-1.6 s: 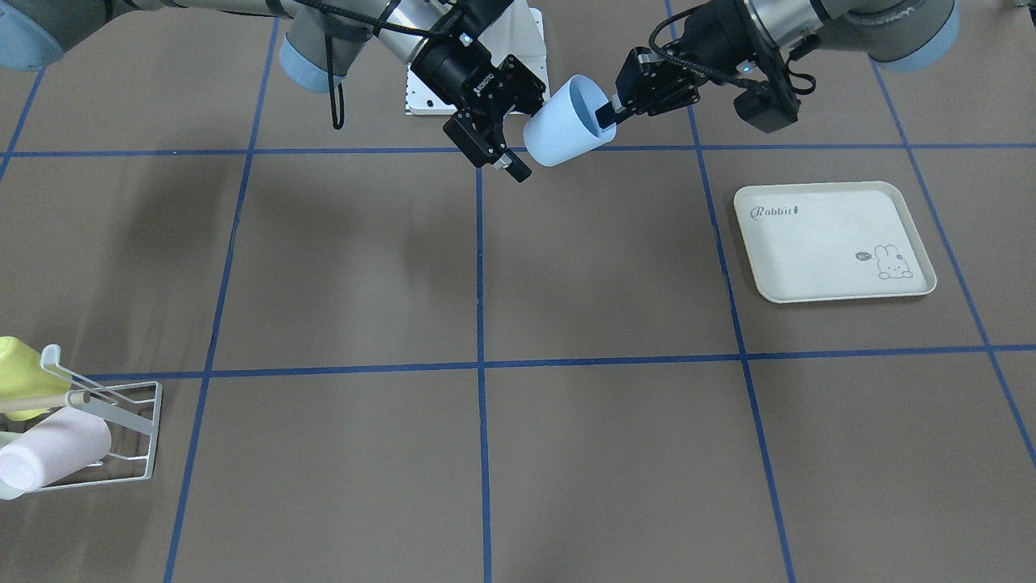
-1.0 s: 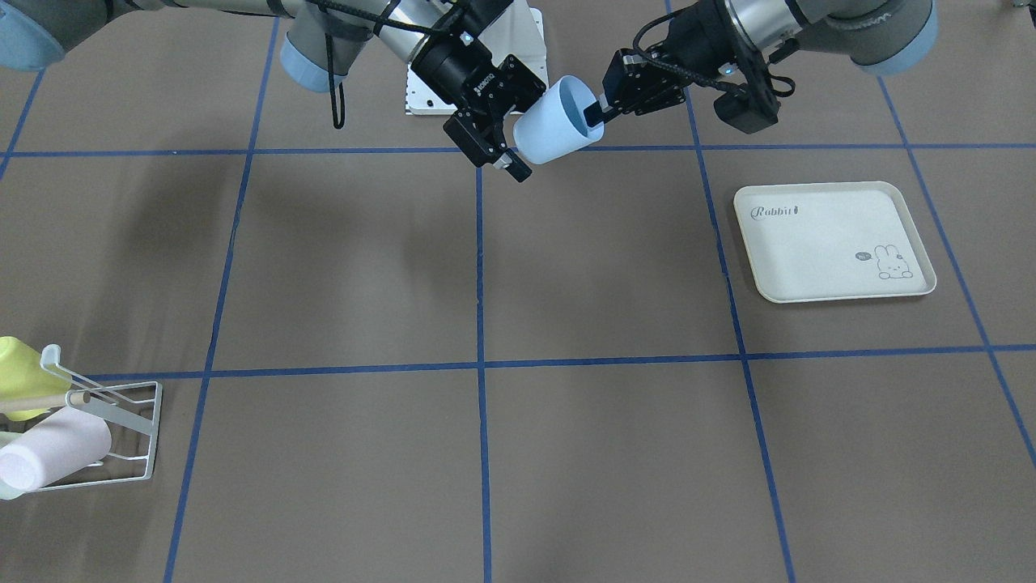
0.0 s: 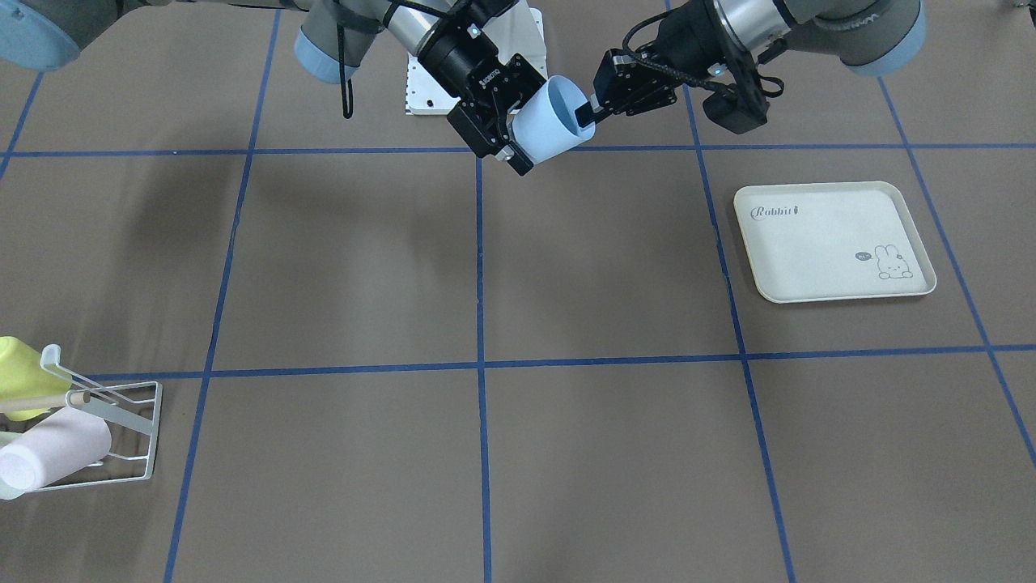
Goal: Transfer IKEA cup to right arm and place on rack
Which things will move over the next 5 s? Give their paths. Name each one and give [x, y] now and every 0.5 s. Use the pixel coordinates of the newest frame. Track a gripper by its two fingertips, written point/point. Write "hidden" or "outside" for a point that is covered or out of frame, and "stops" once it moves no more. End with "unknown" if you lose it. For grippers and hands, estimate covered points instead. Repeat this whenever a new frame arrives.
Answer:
light blue cup: [552, 120] [553, 118] [554, 117] [525, 142] [496, 169] [394, 205] [254, 247] [118, 287] [75, 296] [33, 305] [24, 316]
robot's left gripper: [581, 120]/[580, 120] [582, 121]/[581, 121] [599, 123]/[572, 110] [652, 145]/[610, 125] [752, 195]/[706, 181] [919, 227]/[859, 213] [996, 231]/[930, 214] stops
robot's right gripper: [558, 134]/[528, 169] [560, 133]/[535, 163] [558, 134]/[536, 160] [551, 148]/[527, 174] [514, 174]/[483, 199] [426, 215]/[389, 244] [284, 253]/[244, 288] [111, 271]/[70, 309] outside outside outside

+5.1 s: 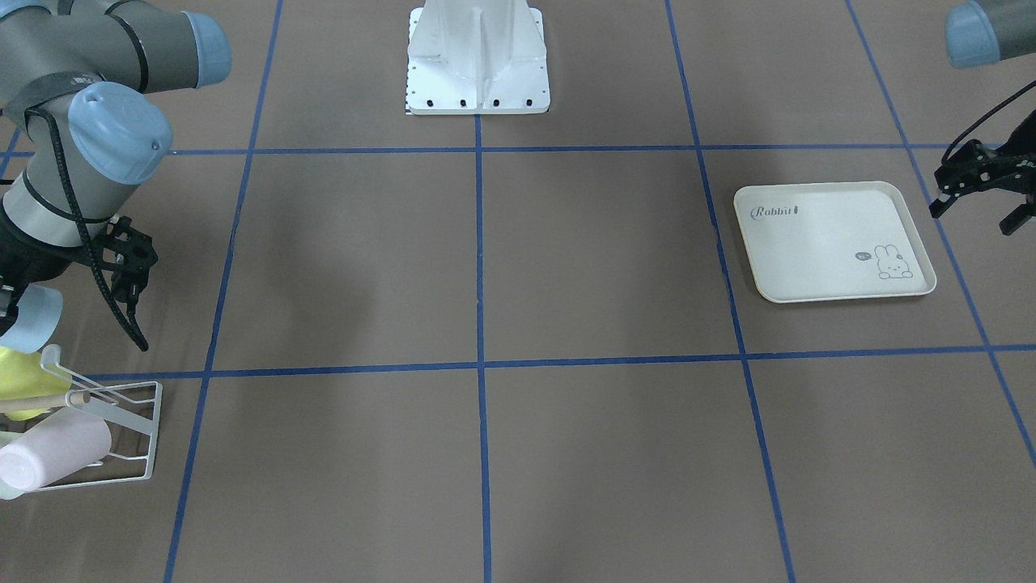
light blue cup: [24, 317] [42, 331] [59, 345] [74, 358] stops
robot's left gripper: [1001, 231]/[936, 215] [1000, 232]/[935, 215] [999, 232]/[934, 215] [999, 232]/[934, 216] [1028, 231]/[960, 214] outside outside outside outside outside outside

